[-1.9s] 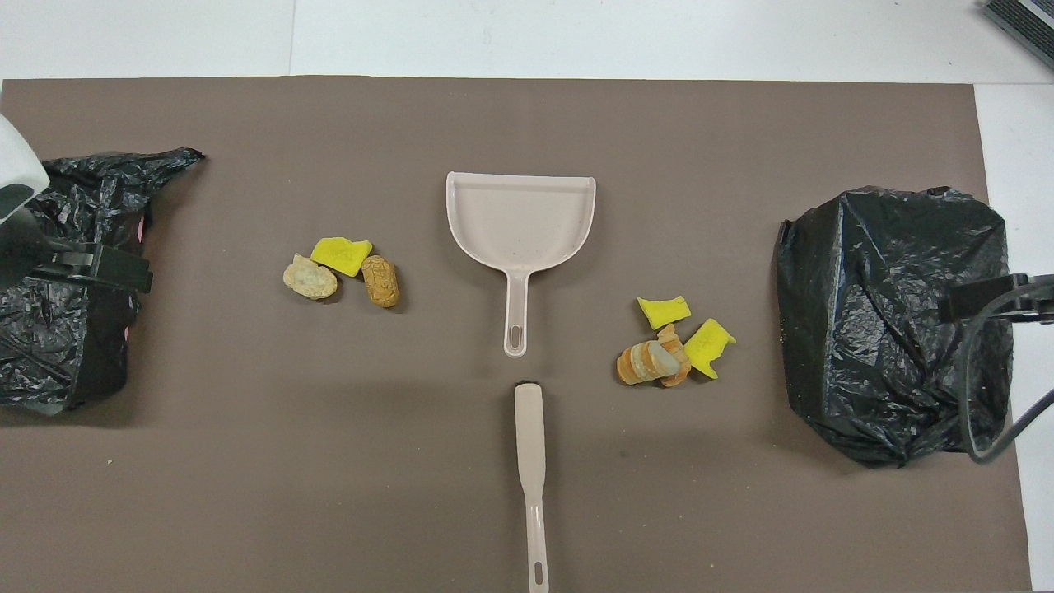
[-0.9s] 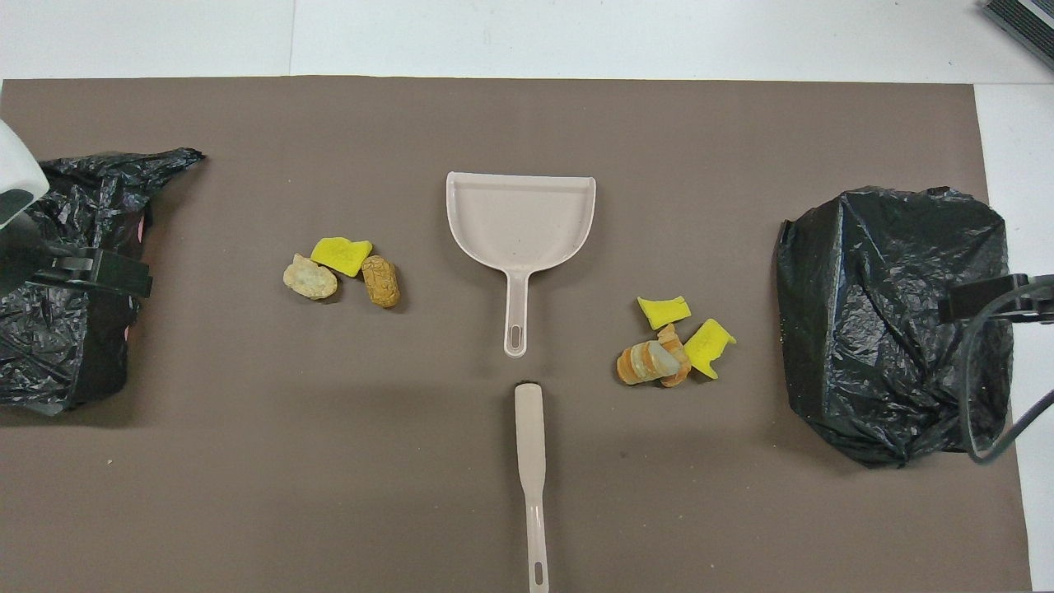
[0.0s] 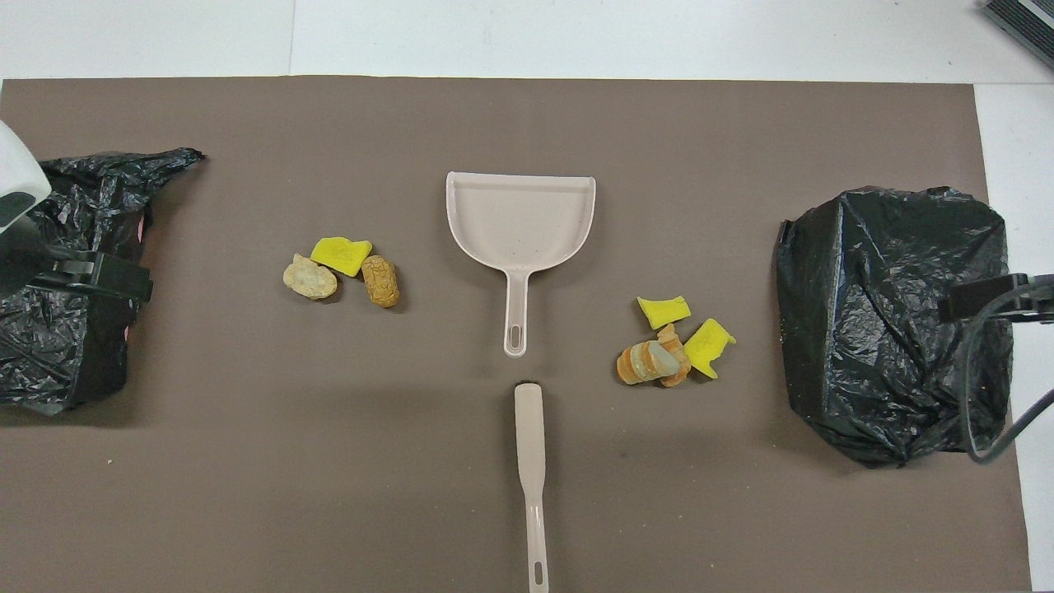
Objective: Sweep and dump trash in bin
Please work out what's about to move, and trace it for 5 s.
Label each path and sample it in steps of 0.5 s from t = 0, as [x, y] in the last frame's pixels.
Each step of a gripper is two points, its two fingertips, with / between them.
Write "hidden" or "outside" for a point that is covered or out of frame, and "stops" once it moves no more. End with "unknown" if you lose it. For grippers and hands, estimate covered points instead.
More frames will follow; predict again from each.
robot's left gripper: [141, 289]/[50, 280] [143, 298]/[52, 289] [144, 304]/[54, 296] [172, 313]/[84, 304] [291, 328]/[207, 324] [404, 382]/[322, 372] [487, 436]/[413, 427] [554, 499]/[487, 497] [571, 527]/[506, 527] [566, 522]/[514, 522] [541, 518]/[524, 519]

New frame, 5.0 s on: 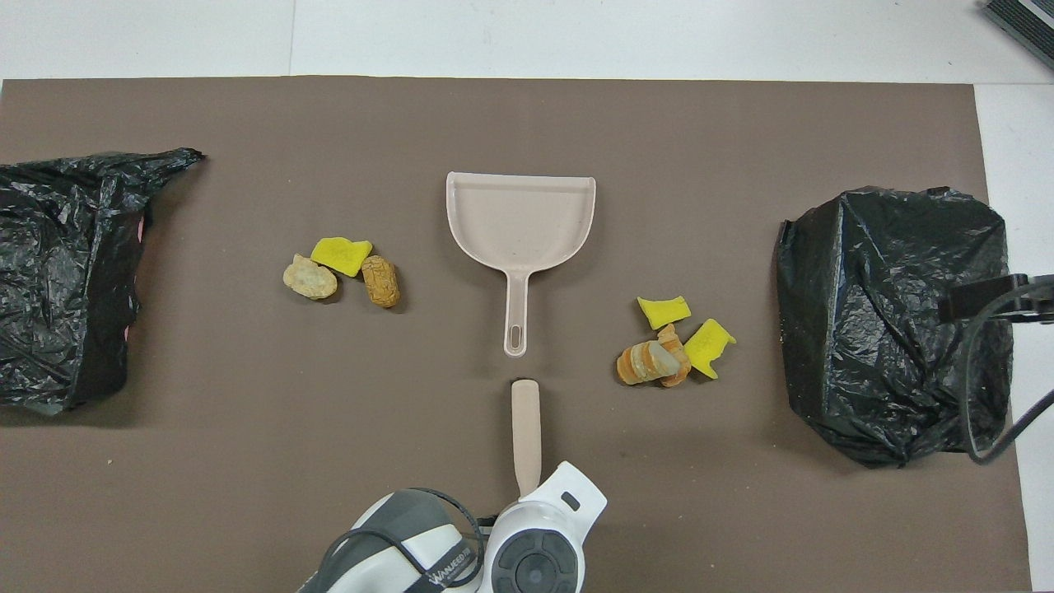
beige hand brush: [530, 479] [489, 456] [397, 380] [305, 322] [251, 302] [236, 293] stops
robot's left gripper: [541, 518]/[524, 519] [503, 492]/[485, 495] [417, 416]/[399, 421] [319, 354]/[301, 359] [246, 331]/[228, 334] [253, 332]/[235, 334] stops
robot's right gripper: [1040, 311]/[946, 310] [1039, 311]/[946, 310] [1010, 309]/[916, 314] [813, 308]/[729, 312] [603, 307]/[536, 298] [544, 319]/[484, 311] [548, 313]/[488, 306] [549, 308]/[497, 302] [535, 311]/[505, 308] [532, 305]/[513, 308] [601, 294]/[586, 309]

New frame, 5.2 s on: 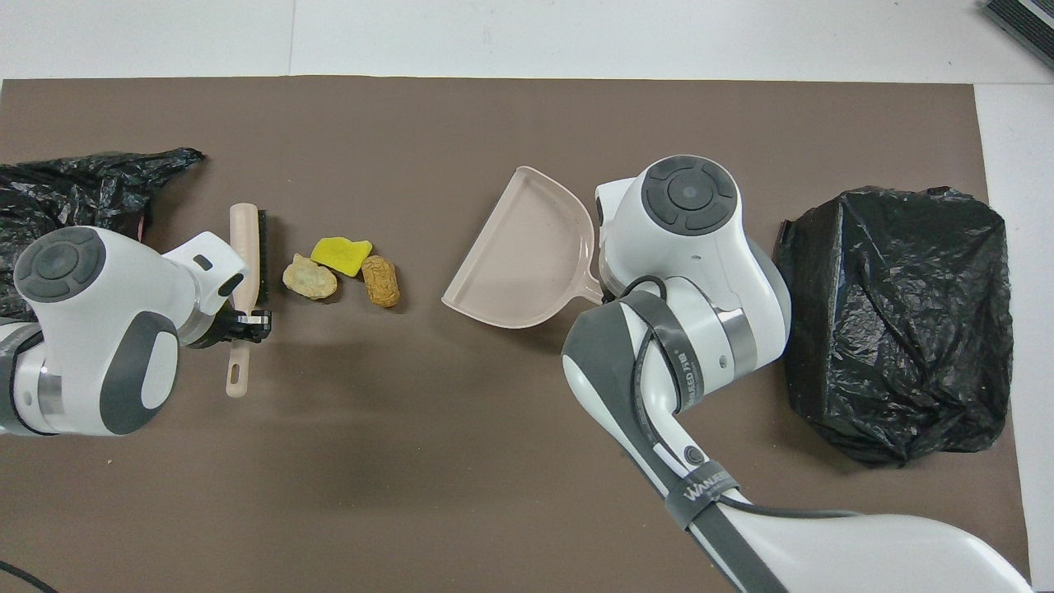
beige dustpan: [540, 259] [506, 297] [481, 319] [474, 323] [475, 323] [483, 316] [521, 265] [621, 221] [866, 235] [985, 310] [1014, 348]
beige hand brush: [242, 293] [256, 296] [297, 305] [375, 336] [418, 377] [366, 359] [322, 334] [318, 329] [410, 396] [477, 465] [483, 476]
yellow sponge piece: [341, 254] [341, 254] [359, 249] [424, 252] [461, 273] [458, 271] [499, 215] [590, 172] [823, 189] [940, 270] [941, 309]
pale nugget: [310, 278] [310, 278] [341, 280] [419, 302] [483, 328] [489, 321] [528, 272] [619, 234] [858, 250] [989, 322] [997, 350]
brown bread roll: [380, 282] [380, 282] [394, 281] [450, 284] [498, 292] [507, 285] [552, 235] [647, 192] [888, 204] [1006, 269] [1000, 299]
robot's left gripper: [255, 333]/[237, 334] [264, 334]/[247, 335] [306, 345]/[289, 344] [380, 375]/[364, 373] [419, 421]/[402, 415] [366, 398]/[348, 396] [314, 364]/[296, 365] [332, 369]/[314, 371] [423, 433]/[405, 435] [490, 502]/[473, 504] [505, 494]/[462, 500]
robot's right gripper: [618, 296]/[606, 313] [586, 323]/[579, 343] [566, 340]/[559, 359] [561, 344]/[553, 363] [561, 345]/[553, 364] [563, 343]/[555, 362] [587, 310]/[578, 329] [717, 262]/[706, 282] [971, 272]/[964, 294] outside outside

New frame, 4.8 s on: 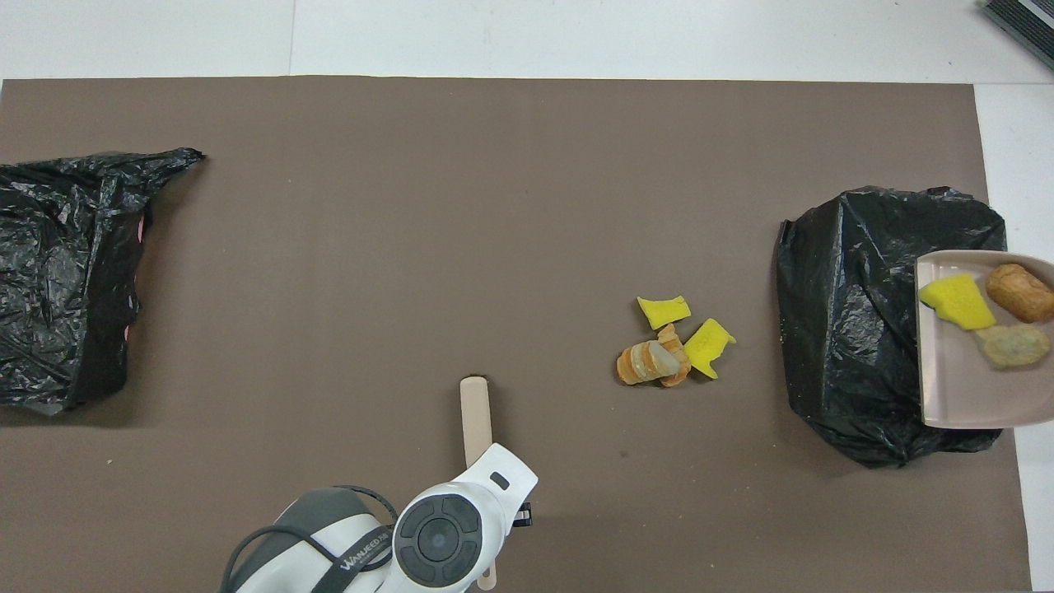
beige dustpan: [1011, 339] [1017, 361] [1018, 378] [1046, 393] [961, 334] [856, 263] [699, 217] [547, 207] [490, 222] [466, 234] [466, 234]
yellow sponge piece: [957, 300] [918, 323] [869, 342] [864, 344] [865, 344] [865, 344] hidden [865, 344] stops
pale nugget: [1013, 344] [974, 357] [880, 390] [866, 398] [866, 399] [866, 399] hidden [866, 399] stops
brown bread roll: [1023, 293] [967, 308] [902, 321] [904, 331] [906, 333] [906, 333] hidden [906, 333] stops
robot's left gripper: [496, 512]/[473, 514] [486, 438]/[422, 449] [389, 367]/[322, 379] [276, 323]/[202, 326] [186, 286]/[106, 283] [132, 280]/[51, 283] [151, 277]/[67, 276] [151, 282]/[65, 279] [148, 282]/[62, 279] [145, 282]/[58, 279] [165, 284]/[80, 279]
robot's right gripper: outside outside outside outside outside [951, 349]/[925, 364] [742, 309]/[716, 314] [560, 279]/[538, 280] [472, 302]/[451, 301] [480, 295]/[435, 294] [511, 365]/[440, 368]

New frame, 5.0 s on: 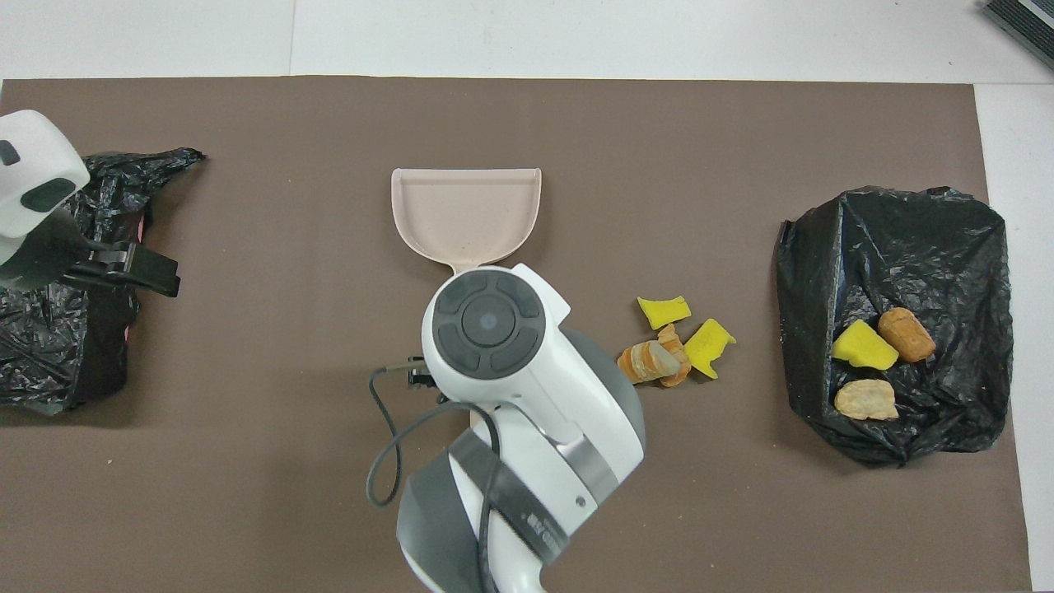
beige dustpan: [466, 234] [466, 234] [466, 234] [466, 234] [466, 234] [469, 232] [453, 217] [426, 226] [425, 265] [462, 318] [489, 350]
beige hand brush: [486, 478] [486, 478] [486, 478] [486, 478] [485, 478] [503, 481] [581, 460] [693, 396] [747, 361] [748, 369] [716, 384]
notched yellow sponge piece: [708, 346] [708, 346] [708, 346] [708, 346] [708, 346] [708, 346] [708, 346] [708, 346] [708, 346] [708, 348] [684, 360]
robot's left gripper: [166, 284]/[82, 279] [272, 273]/[196, 261] [391, 262]/[322, 255] [458, 278]/[394, 271] [489, 308]/[429, 301] [476, 313]/[443, 309] [450, 296]/[429, 293] [353, 302]/[336, 289] [326, 313]/[316, 294] [361, 343]/[357, 321] [392, 382]/[388, 361]
robot's right gripper: [512, 367]/[440, 370] [523, 510]/[453, 521] [535, 524]/[471, 531] [524, 543]/[464, 551] [500, 541]/[482, 543] [510, 549]/[492, 552] [604, 535]/[584, 538] [728, 474]/[708, 477] [771, 421]/[753, 424] [782, 431]/[764, 435] [748, 443]/[731, 446]

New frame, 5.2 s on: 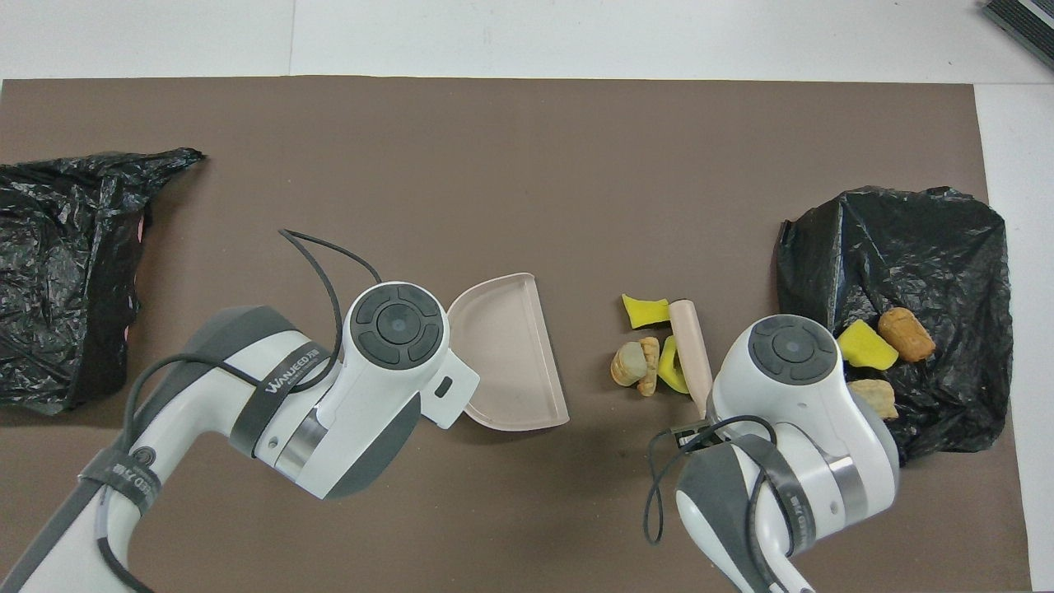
beige dustpan: [494, 356] [497, 371] [505, 372] [503, 362] [483, 345] [447, 303] [391, 270] [295, 247] [176, 254] [36, 283] [3, 288]
beige hand brush: [702, 389] [631, 409] [575, 421] [613, 390] [633, 377] [602, 422] [572, 474] [546, 480] [533, 482] stops
small yellow sponge piece: [646, 310] [581, 308] [560, 320] [537, 318] [517, 301] [482, 258] [412, 226] [319, 197] [205, 205] [39, 233] hidden
notched yellow sponge piece: [674, 364] [604, 381] [540, 398] [536, 388] [517, 371] [477, 330] [411, 297] [313, 274] [195, 281] [35, 306] [0, 318]
striped bread piece: [627, 364] [545, 371] [501, 375] [495, 367] [479, 350] [442, 308] [378, 282] [286, 257] [170, 263] hidden hidden
tan crust piece: [649, 366] [576, 382] [520, 418] [515, 411] [496, 393] [462, 355] [402, 331] [306, 313] [190, 321] [31, 351] hidden
robot's left gripper: [393, 386]/[389, 365] [396, 399]/[393, 378] [407, 399]/[404, 377] [407, 392]/[404, 371] [389, 374]/[386, 353] [344, 328]/[342, 307] [283, 304]/[282, 282] [182, 279]/[182, 255] [46, 290]/[47, 265] outside outside
robot's right gripper: [728, 448]/[711, 452] [655, 465]/[639, 469] [589, 488]/[572, 491] [633, 461]/[615, 466] [674, 429]/[658, 437] [635, 481]/[616, 484] [598, 543]/[579, 546] [559, 547]/[541, 548] [543, 548]/[526, 549] [558, 544]/[507, 548] [555, 482]/[487, 485]

